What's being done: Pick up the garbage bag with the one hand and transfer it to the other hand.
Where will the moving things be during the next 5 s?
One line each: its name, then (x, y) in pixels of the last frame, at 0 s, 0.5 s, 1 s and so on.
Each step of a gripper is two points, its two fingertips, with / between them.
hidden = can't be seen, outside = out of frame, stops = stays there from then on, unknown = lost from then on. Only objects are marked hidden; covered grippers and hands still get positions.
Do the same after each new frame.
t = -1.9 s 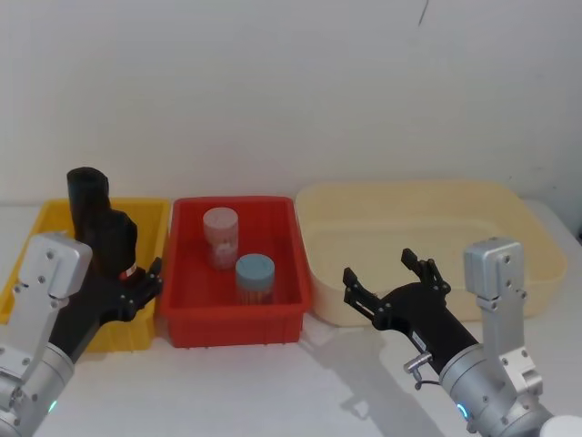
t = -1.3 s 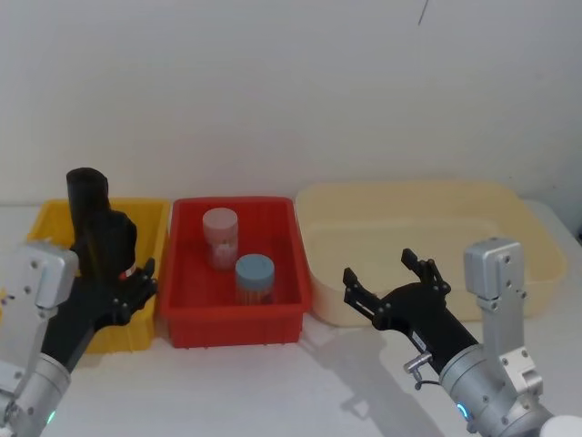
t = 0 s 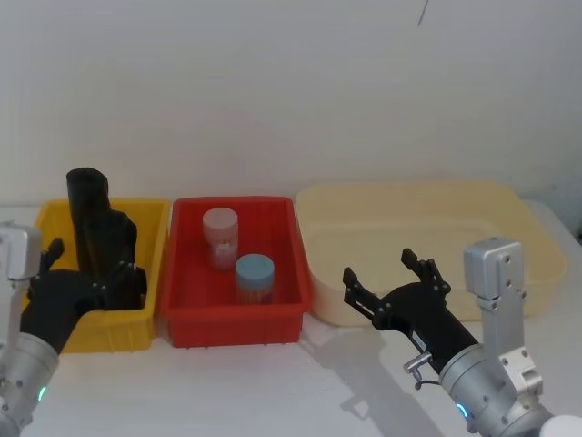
black garbage bag roll: (116, 263) (116, 263) (117, 262) (133, 234) (175, 181) (235, 149) (294, 147) (323, 170) (333, 180) (336, 183) (336, 184)
robot's left gripper: (65, 238)/(130, 248) (83, 233)/(144, 244) (103, 229)/(139, 236) (119, 199)/(147, 206) (166, 141)/(189, 150) (240, 98)/(263, 109) (295, 105)/(316, 116) (324, 128)/(344, 138) (335, 137)/(355, 148) (339, 141)/(358, 151) (340, 141)/(359, 152)
robot's right gripper: (346, 268)/(402, 248) (346, 268)/(402, 248) (346, 268)/(402, 248) (346, 268)/(402, 248) (346, 268)/(402, 248) (346, 268)/(402, 248) (346, 268)/(402, 248) (346, 268)/(402, 248) (341, 263)/(399, 242) (326, 250)/(384, 229) (321, 235)/(380, 215)

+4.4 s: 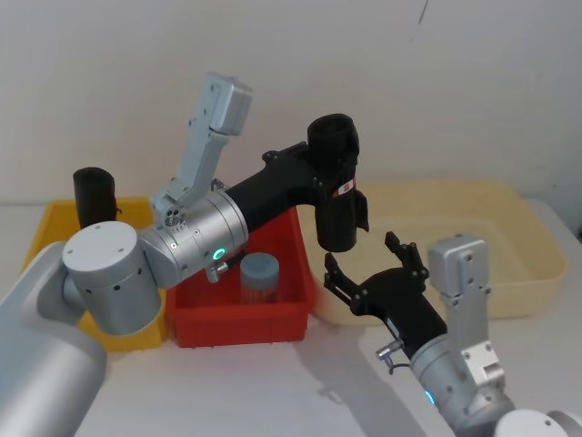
black garbage bag roll: (336, 183) (336, 184) (336, 184) (336, 184) (337, 182) (339, 181) (346, 178) (370, 172) (413, 196) (448, 216) (448, 216)
robot's left gripper: (338, 140)/(358, 150) (340, 141)/(359, 151) (340, 141)/(359, 152) (340, 142)/(359, 152) (340, 141)/(359, 152) (335, 138)/(366, 154) (326, 134)/(375, 160) stops
robot's right gripper: (328, 253)/(386, 232) (322, 238)/(380, 219) (316, 223)/(374, 205) (308, 218)/(363, 200) (317, 206)/(349, 195) (319, 202)/(352, 191) (325, 201)/(357, 190) (350, 182)/(380, 175) (411, 158)/(442, 155) (433, 158)/(481, 155) (438, 148)/(496, 143)

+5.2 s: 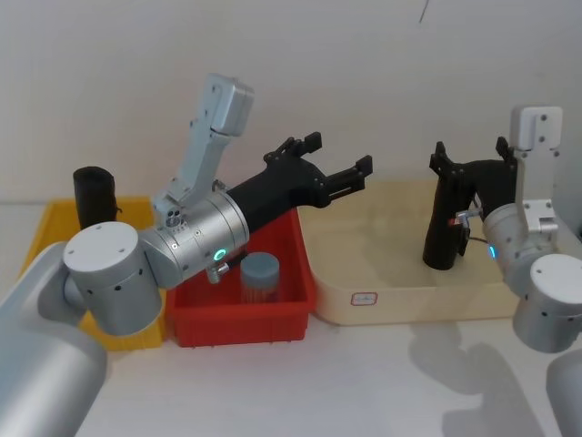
robot's left gripper: (326, 134)/(374, 160) (289, 121)/(342, 148) (212, 107)/(272, 134) (178, 110)/(240, 135) (169, 112)/(233, 136) stops
robot's right gripper: (441, 141)/(499, 135) (433, 146)/(492, 137) (395, 176)/(452, 161) (331, 219)/(387, 196) (278, 262)/(331, 232) (256, 275)/(308, 247) (239, 276)/(290, 249) (234, 279)/(284, 250) (232, 274)/(282, 248) (232, 272)/(282, 247) (232, 271)/(277, 248)

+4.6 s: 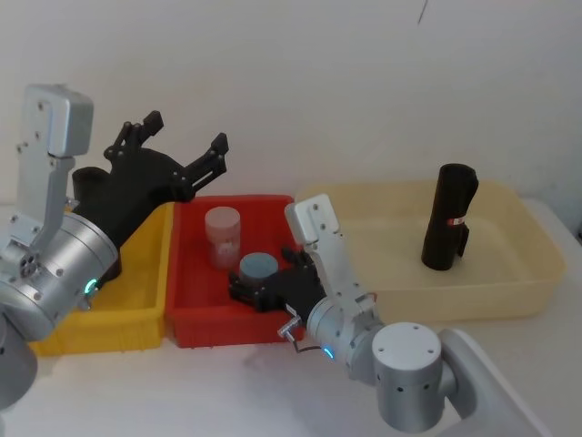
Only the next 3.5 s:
toothpick jar with blue lid: (259, 280) (259, 280) (259, 268) (271, 234) (308, 188) (337, 199) (359, 231) (367, 245)
robot's right gripper: (232, 271)/(281, 246) (234, 270)/(274, 249) (238, 259)/(272, 243) (248, 209)/(283, 197) (298, 154)/(334, 146) (323, 176)/(358, 165) (334, 198)/(379, 184) (339, 196)/(391, 180)

